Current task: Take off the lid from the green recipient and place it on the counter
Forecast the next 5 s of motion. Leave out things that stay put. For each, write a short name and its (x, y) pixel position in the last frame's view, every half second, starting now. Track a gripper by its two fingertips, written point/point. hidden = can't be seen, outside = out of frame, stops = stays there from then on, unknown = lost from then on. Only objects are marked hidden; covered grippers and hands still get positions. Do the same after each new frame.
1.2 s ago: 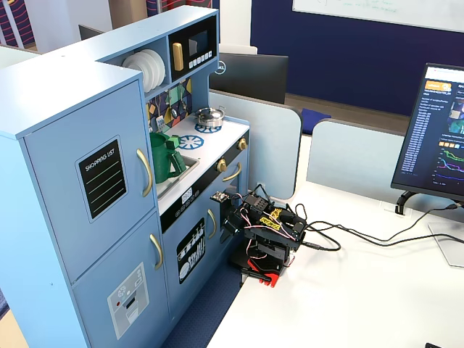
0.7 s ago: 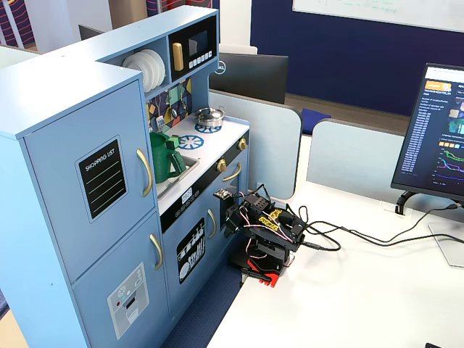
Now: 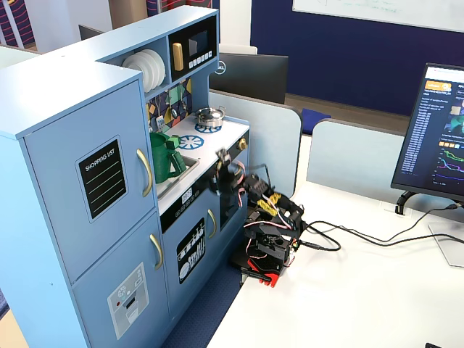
green lid with block handle: (158, 141) (158, 141) (158, 141) (158, 141) (159, 140) (156, 134) (174, 117) (184, 123) (191, 135) (195, 144) (195, 147)
black robot gripper: (216, 195)/(212, 189) (175, 155)/(187, 144) (170, 153)/(183, 142) (165, 151)/(178, 141) (165, 147)/(174, 141) (163, 140)/(171, 135) (182, 124)/(191, 119) (192, 130)/(201, 125) (199, 141)/(207, 137) (202, 149)/(211, 144) (199, 150)/(211, 145)

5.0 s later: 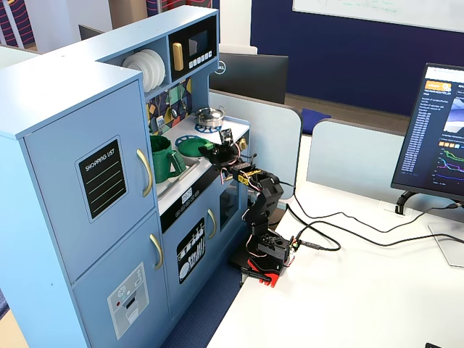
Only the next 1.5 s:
black robot gripper: (199, 150)/(211, 145) (201, 162)/(213, 154) (210, 209)/(215, 204) (215, 237)/(217, 233)

